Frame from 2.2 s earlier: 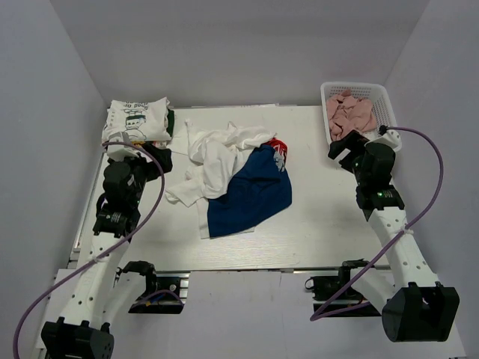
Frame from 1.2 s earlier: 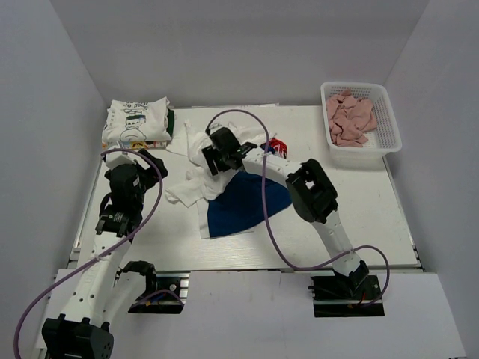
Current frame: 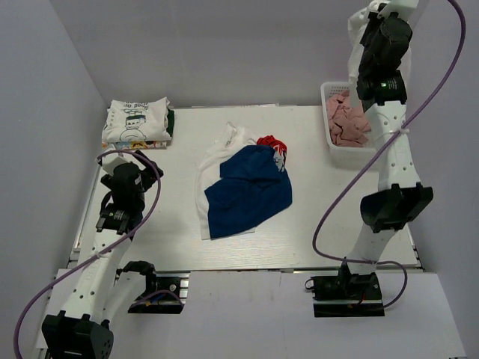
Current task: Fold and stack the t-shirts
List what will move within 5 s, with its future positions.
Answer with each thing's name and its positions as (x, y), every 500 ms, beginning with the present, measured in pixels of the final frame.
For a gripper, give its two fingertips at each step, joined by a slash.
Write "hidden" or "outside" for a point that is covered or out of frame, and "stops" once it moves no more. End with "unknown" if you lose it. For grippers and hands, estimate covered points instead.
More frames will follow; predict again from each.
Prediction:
plain white t-shirt: (374, 52) (358, 117) stops
dark blue t-shirt: (249, 191) (249, 191) (249, 191) (246, 191) (253, 171) (291, 99) (292, 89) (322, 105) (360, 122) (363, 125) (364, 124)
white t-shirt with red Coca-Cola print: (238, 180) (238, 180) (238, 180) (238, 180) (247, 175) (273, 166) (278, 166) stops
robot's left gripper: (132, 178)/(153, 163) (135, 180)/(156, 165) (140, 178)/(161, 163) (145, 181)/(165, 167) (143, 181)/(163, 168) (141, 183)/(163, 170) (141, 185)/(163, 171) (146, 180)/(168, 167) (166, 164)/(186, 155) (193, 145)/(212, 139) (227, 145)/(241, 144)
robot's right gripper: (381, 18)/(382, 18) (359, 104)/(366, 105) (323, 95)/(348, 95) (255, 187)/(276, 181) (259, 175)/(259, 175) (305, 75)/(306, 75) (288, 77)/(289, 77) (352, 62)/(353, 62) (367, 115)/(388, 123) (338, 98)/(364, 104) (309, 170)/(332, 174)

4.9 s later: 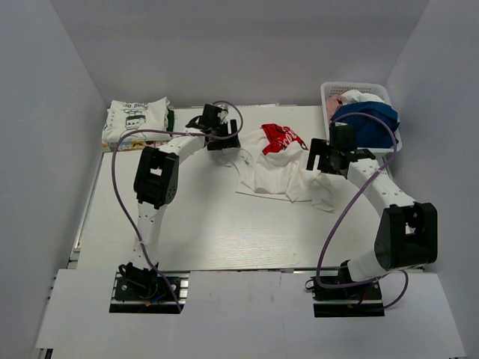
white t-shirt with red Coca-Cola print: (278, 166) (277, 165) (271, 149) (255, 135) (239, 170) (236, 211) (236, 211) (238, 205) (247, 186) stops
robot's left gripper: (222, 148)/(239, 146) (233, 146)/(233, 146) (216, 104)/(216, 104) (149, 83)/(149, 83) (160, 139)/(167, 136) (172, 175)/(196, 167) (165, 217)/(187, 205) (160, 242)/(179, 227) (168, 209)/(187, 196) (156, 229)/(175, 213) (145, 230)/(161, 212)
robot's right gripper: (309, 166)/(332, 170) (314, 178)/(314, 178) (322, 136)/(322, 136) (354, 111)/(354, 111) (310, 157)/(333, 161) (316, 187)/(339, 195) (306, 204)/(327, 211) (290, 226)/(312, 231) (298, 184)/(318, 192) (302, 192)/(324, 199) (304, 210)/(326, 217)

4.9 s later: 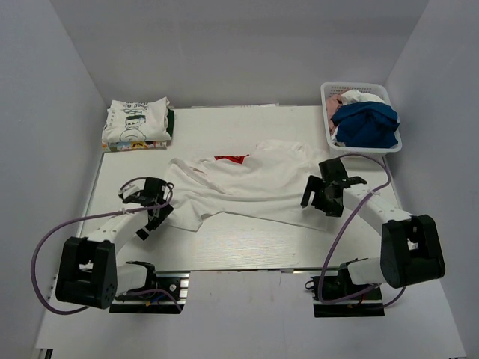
white t-shirt with red Coca-Cola print: (249, 187) (249, 187) (249, 187) (248, 182) (243, 154) (241, 150) (210, 189) (236, 202) (242, 196) (243, 196) (243, 202)
robot's left gripper: (146, 233)/(163, 215) (160, 206)/(160, 206) (165, 213)/(165, 213) (165, 201)/(165, 201) (125, 107)/(125, 107) outside outside (174, 88)/(174, 88) (187, 105)/(187, 105) (173, 121)/(173, 121) (170, 172)/(170, 172)
robot's right gripper: (304, 206)/(326, 213) (304, 216)/(326, 223) (309, 219)/(331, 227) (312, 217)/(312, 217) (352, 127)/(352, 127) (432, 95)/(432, 95) (388, 100)/(388, 100) (312, 125)/(312, 125) (299, 136)/(299, 136) (307, 131)/(307, 131) (312, 139)/(312, 139)

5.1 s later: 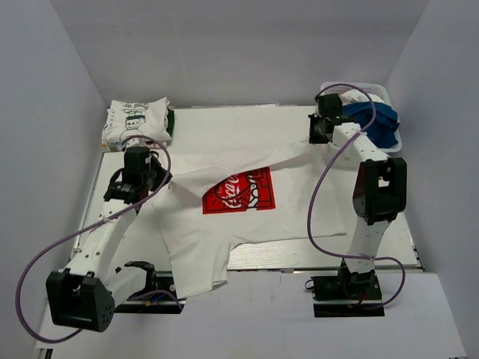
white t-shirt with red Coca-Cola print: (242, 203) (242, 206) (242, 205) (239, 201) (234, 184) (234, 184) (234, 184) (234, 183) (237, 180) (239, 172) (240, 159)
robot's left gripper: (169, 174)/(169, 174) (168, 219)/(179, 210) (169, 188)/(188, 174) (180, 159)/(198, 148) (181, 139)/(199, 130) (156, 177)/(176, 163) (161, 258)/(175, 239) (170, 243)/(170, 243) (170, 211)/(170, 211) (178, 165)/(178, 165) (188, 121)/(188, 121)
robot's right gripper: (314, 141)/(314, 141) (317, 151)/(328, 152) (299, 147)/(320, 148) (287, 150)/(307, 152) (291, 141)/(311, 142) (281, 148)/(303, 149) (296, 183)/(319, 189) (300, 201)/(322, 208) (304, 224)/(316, 229) (308, 200)/(308, 200) (312, 161)/(315, 163)

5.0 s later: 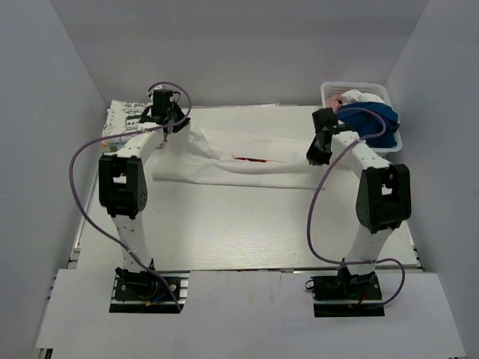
white t-shirt with red Coca-Cola print: (239, 159) (241, 159) (241, 159) (241, 159) (243, 160) (254, 171) (246, 189) (243, 188) stops
robot's left gripper: (188, 122)/(188, 122) (188, 133)/(205, 123) (199, 139)/(216, 130) (230, 123)/(244, 115) (194, 110)/(214, 101) (198, 137)/(215, 127) (239, 116)/(250, 108) (251, 114)/(261, 105) (231, 152)/(248, 144) (204, 255)/(222, 249) (218, 264)/(223, 263)
robot's right gripper: (313, 163)/(314, 164) (297, 154)/(318, 161) (287, 154)/(308, 160) (289, 153)/(310, 158) (280, 139)/(299, 142) (288, 160)/(307, 166) (257, 226)/(278, 225) (244, 245)/(260, 236) (251, 228)/(270, 221) (266, 253)/(285, 246) (269, 255)/(278, 252)

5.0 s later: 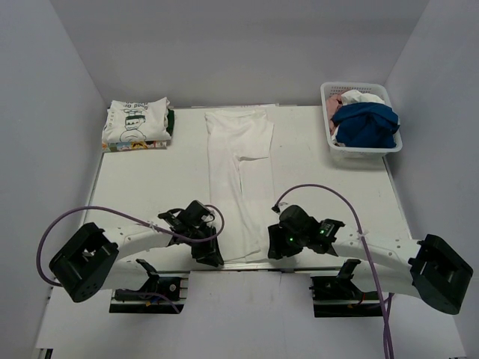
white t-shirt with red Coca-Cola print: (242, 187) (241, 177) (240, 161) (240, 153) (239, 149) (239, 149) (239, 149) (238, 163) (242, 183) (239, 186) (239, 171)
robot's left gripper: (218, 264)/(223, 263) (228, 236)/(228, 236) (223, 184)/(223, 184) (219, 169)/(219, 169) (205, 167)/(222, 158) (200, 198)/(214, 191) (213, 192)/(213, 192) (210, 207)/(210, 207) (208, 191)/(208, 191) (207, 160)/(207, 160) (213, 137)/(213, 137)
robot's right gripper: (269, 255)/(278, 252) (269, 229)/(269, 229) (266, 179)/(266, 179) (260, 162)/(260, 162) (250, 158)/(271, 158) (255, 190)/(273, 192) (263, 193)/(264, 193) (271, 206)/(271, 206) (273, 193)/(273, 193) (276, 174)/(276, 174) (271, 149)/(271, 149)

